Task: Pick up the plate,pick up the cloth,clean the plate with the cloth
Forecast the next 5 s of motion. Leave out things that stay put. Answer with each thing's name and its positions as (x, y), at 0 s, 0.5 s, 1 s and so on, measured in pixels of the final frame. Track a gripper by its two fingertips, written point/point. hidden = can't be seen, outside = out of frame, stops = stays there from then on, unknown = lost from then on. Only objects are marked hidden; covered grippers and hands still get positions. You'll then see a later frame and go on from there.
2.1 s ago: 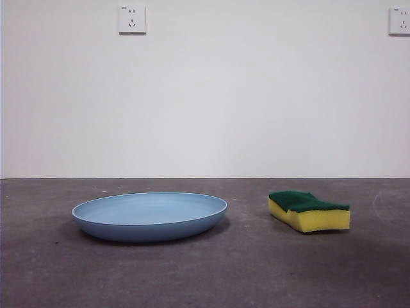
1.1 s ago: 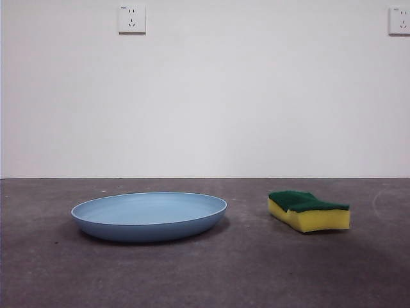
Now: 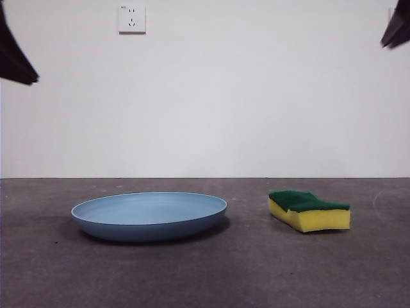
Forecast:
blue plate: (149, 217) (149, 217) (149, 217) (157, 215) (152, 177) (143, 134) (142, 129) (143, 134) (189, 124) (193, 125) (197, 113)
green and yellow sponge: (309, 211) (309, 211) (309, 211) (309, 211) (309, 211) (309, 211) (304, 211) (263, 102) (201, 100) (254, 132) (201, 94)
left gripper: (31, 83)/(38, 80) (66, 157)/(96, 145) (77, 205)/(114, 197) (97, 208)/(112, 206) (100, 156)/(106, 156) (90, 115)/(96, 115) (90, 110)/(95, 110) (91, 114)/(97, 114) (132, 104)/(138, 104) (135, 101)/(141, 101) (138, 98)/(143, 98)
right gripper: (382, 45)/(389, 48) (360, 53)/(406, 74) (356, 55)/(409, 80) (351, 50)/(405, 76) (314, 91)/(365, 112) (280, 179)/(333, 184) (293, 209)/(312, 207) (265, 97)/(273, 98) (201, 98)/(209, 97) (253, 132)/(260, 130) (202, 95)/(210, 94)

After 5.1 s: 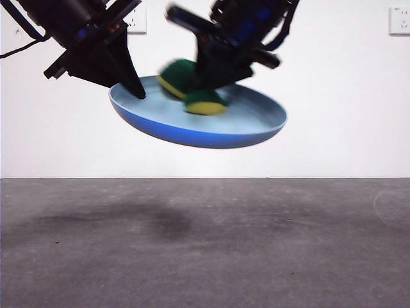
blue plate: (198, 112) (197, 117) (177, 139) (150, 198) (143, 213) (140, 219) stops
green and yellow sponge: (192, 88) (255, 133) (198, 79) hidden hidden (297, 88) (289, 202) (304, 214) stops
left gripper: (138, 98)/(143, 98) (139, 96)/(145, 95) (119, 115)/(125, 116) (100, 174)/(105, 175) (87, 154)/(112, 154) (61, 83)/(116, 81) (6, 22)/(65, 12) (9, 25)/(63, 16) (21, 35)/(56, 30) outside (20, 26)/(26, 23)
right gripper: (193, 89)/(201, 89) (251, 133)/(259, 132) (200, 80)/(207, 79) outside outside (296, 84)/(305, 82) (279, 199)/(300, 197) (271, 190)/(327, 187) (301, 90)/(328, 93) (343, 8)/(347, 12) (363, 19)/(367, 23)

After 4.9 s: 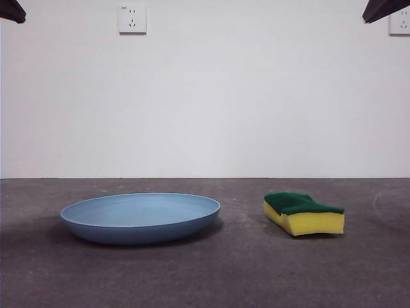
left gripper: (20, 22)/(25, 19) (22, 41)/(28, 38) outside outside outside outside outside outside outside outside outside

